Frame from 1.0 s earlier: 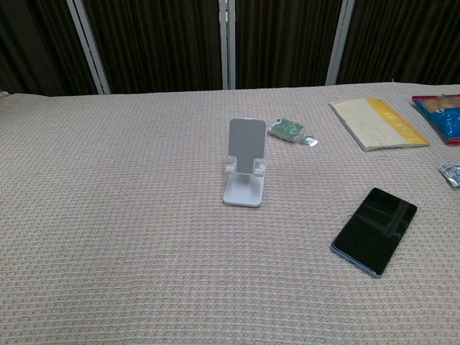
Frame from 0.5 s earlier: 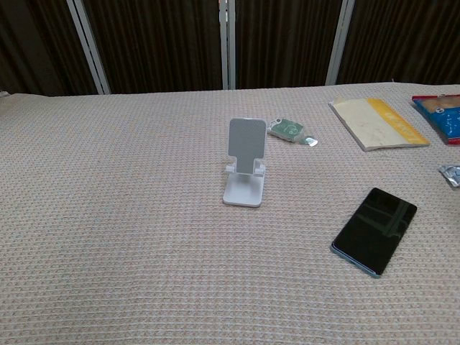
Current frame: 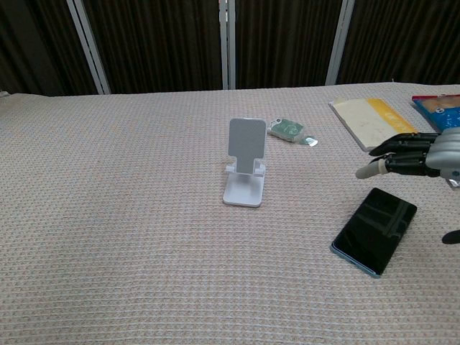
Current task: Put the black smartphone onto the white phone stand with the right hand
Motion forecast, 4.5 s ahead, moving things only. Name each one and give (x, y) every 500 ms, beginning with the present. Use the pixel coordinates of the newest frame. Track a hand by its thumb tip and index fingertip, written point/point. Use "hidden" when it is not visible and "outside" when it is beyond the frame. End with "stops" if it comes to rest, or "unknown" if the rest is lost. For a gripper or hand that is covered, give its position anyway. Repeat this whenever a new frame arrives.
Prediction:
black smartphone: (374, 231) (374, 231) (387, 235) (385, 212) (357, 149) (280, 84) (247, 99) (253, 116) (256, 122) (254, 123)
right robot hand: (443, 239)/(357, 175) (425, 249)/(346, 213) (419, 249)/(354, 220) (408, 228)/(352, 205) (378, 168)/(322, 148) (297, 117)/(241, 103) (267, 134)/(213, 132) (272, 148)/(221, 147) (275, 154)/(224, 152) (280, 151)/(217, 139)

